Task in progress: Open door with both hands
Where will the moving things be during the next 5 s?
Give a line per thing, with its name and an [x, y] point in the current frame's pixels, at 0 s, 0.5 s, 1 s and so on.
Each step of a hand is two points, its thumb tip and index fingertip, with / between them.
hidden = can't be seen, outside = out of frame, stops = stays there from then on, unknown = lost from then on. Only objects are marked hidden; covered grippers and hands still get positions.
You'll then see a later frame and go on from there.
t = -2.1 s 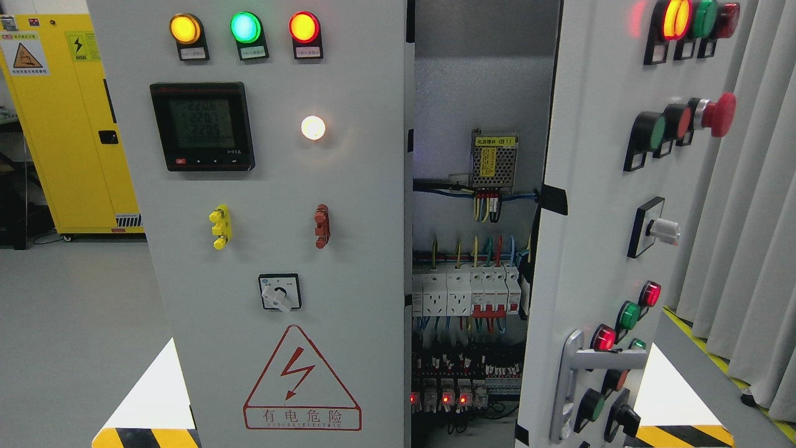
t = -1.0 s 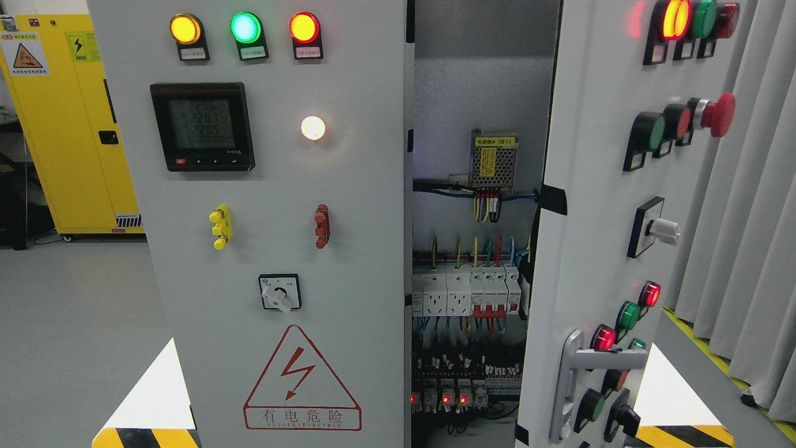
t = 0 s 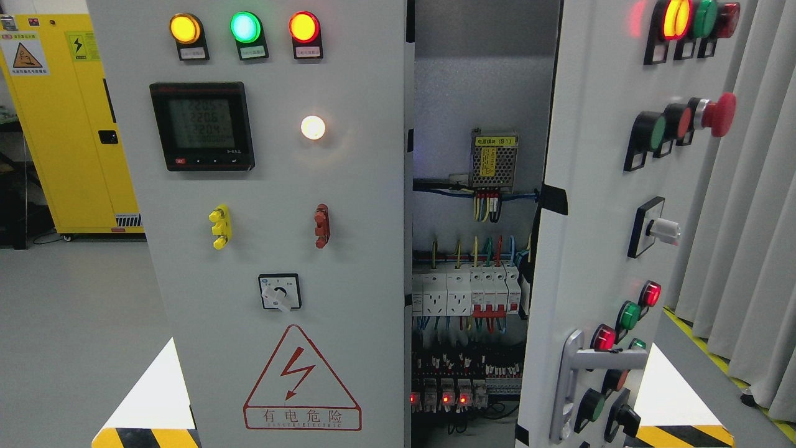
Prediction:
grey cabinet door with buttons and handle: [622, 205] [622, 205] [622, 205] [622, 205] [622, 205] [622, 205] [622, 205] [637, 208] [675, 216] [713, 226] [731, 231]
left robot hand: outside outside [199, 447]/[308, 407] [234, 359]/[347, 296] [301, 273]/[405, 239] [381, 222]/[478, 204] [449, 204]/[539, 195] [513, 200]/[595, 196] [582, 210]/[662, 206] [657, 219]/[739, 213] [716, 220]/[778, 214]

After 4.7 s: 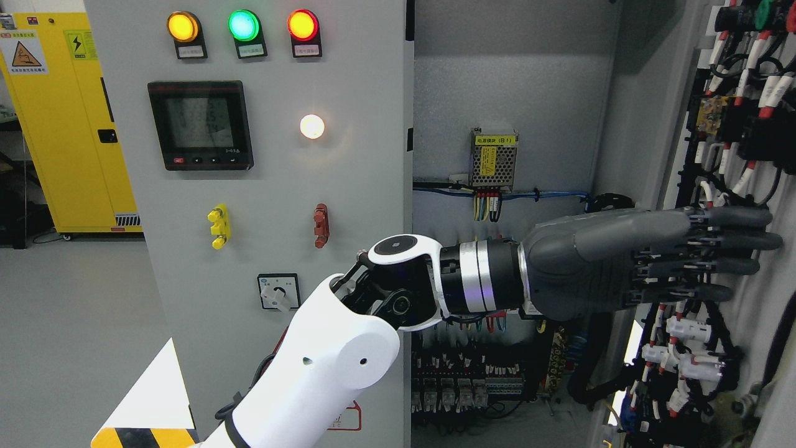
left robot hand: [688, 223]/[771, 217] [736, 218]/[784, 213] [785, 214]/[795, 209] [789, 220]/[795, 217] [777, 240]/[795, 238] [636, 330]/[684, 329] [495, 418]/[570, 417] outside outside outside outside

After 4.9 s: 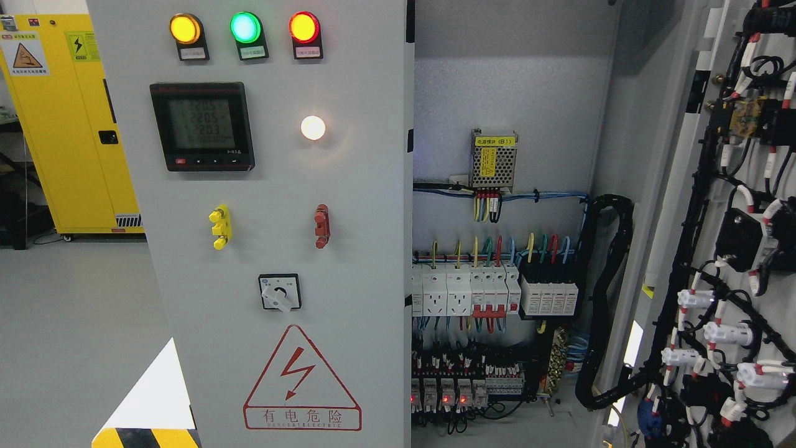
right robot hand: outside outside outside outside outside outside outside [464, 387]/[489, 332] [439, 321]/[466, 274] [418, 285]/[446, 242] [403, 270]/[428, 227]

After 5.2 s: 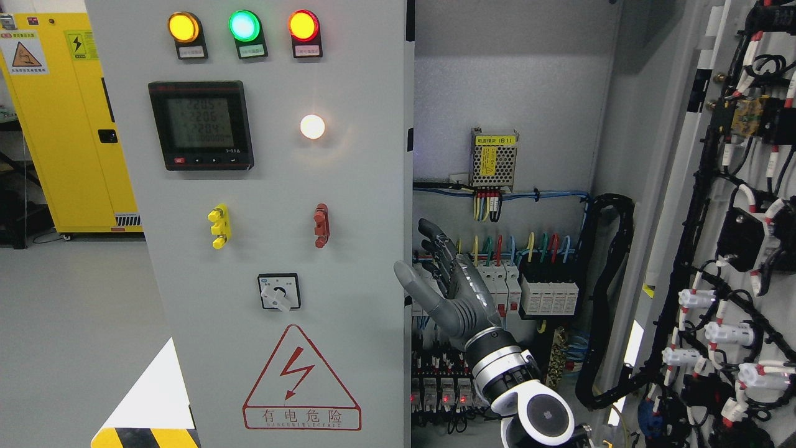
grey cabinet door with meter and warning sign: [274, 209] [274, 209] [274, 209] [272, 209] [270, 210] [211, 214] [98, 237] [62, 246] stops
right robot hand: [398, 265]/[422, 221] [393, 262]/[411, 225] [392, 258]/[402, 227] [397, 255]/[399, 225] [399, 260]/[398, 228] [418, 267]/[394, 231] [403, 316]/[370, 275] [337, 401]/[303, 360] [264, 447]/[229, 434] outside outside

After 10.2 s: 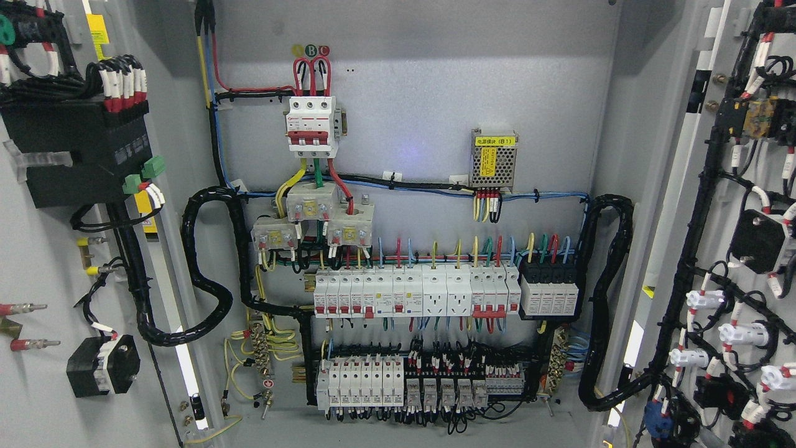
grey cabinet door with meter and warning sign: [63, 245] [58, 247] [52, 250] [47, 253] [43, 255] stops

